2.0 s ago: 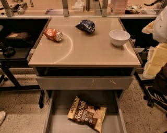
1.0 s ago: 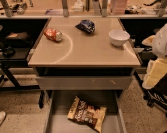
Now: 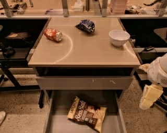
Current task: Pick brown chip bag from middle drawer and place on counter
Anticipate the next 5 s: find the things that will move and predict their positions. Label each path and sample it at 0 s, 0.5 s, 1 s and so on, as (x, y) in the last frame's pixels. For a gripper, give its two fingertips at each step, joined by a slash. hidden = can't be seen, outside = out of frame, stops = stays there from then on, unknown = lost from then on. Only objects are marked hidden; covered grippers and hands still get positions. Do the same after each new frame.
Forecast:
robot gripper: (139, 67)/(142, 108) (134, 81)/(137, 119) (128, 96)/(130, 131) (127, 95)/(129, 130) (123, 97)/(124, 131) (117, 100)/(117, 132) (114, 102)/(114, 132) (107, 105)/(107, 132) (100, 106)/(100, 132) (95, 107)/(95, 132) (93, 108)/(92, 128)

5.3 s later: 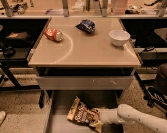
brown chip bag: (86, 115) (86, 115) (85, 115) (88, 113) (91, 112) (93, 111) (94, 106) (103, 91) (105, 85) (100, 82) (93, 68)
robot gripper: (91, 110)/(89, 125) (90, 112)/(89, 122) (90, 113)/(90, 120) (93, 112)/(93, 118) (96, 110)/(97, 116) (97, 109)/(99, 115) (99, 104)/(101, 110) (108, 89)/(110, 95) (110, 83)/(112, 90) (106, 79)/(108, 86) (99, 64)/(102, 71)

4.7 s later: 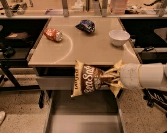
brown chip bag: (97, 79) (91, 63) (83, 49) (84, 48) (83, 40) (82, 33) (82, 35) (83, 36) stops
robot gripper: (102, 75)/(105, 83) (96, 58)/(100, 66) (90, 42)/(93, 50) (90, 42)/(93, 49) (89, 35)/(91, 42) (88, 29)/(89, 36) (88, 31)/(88, 38) (89, 33)/(89, 40) (89, 34)/(90, 40) (91, 30)/(90, 44) (95, 22)/(90, 52)

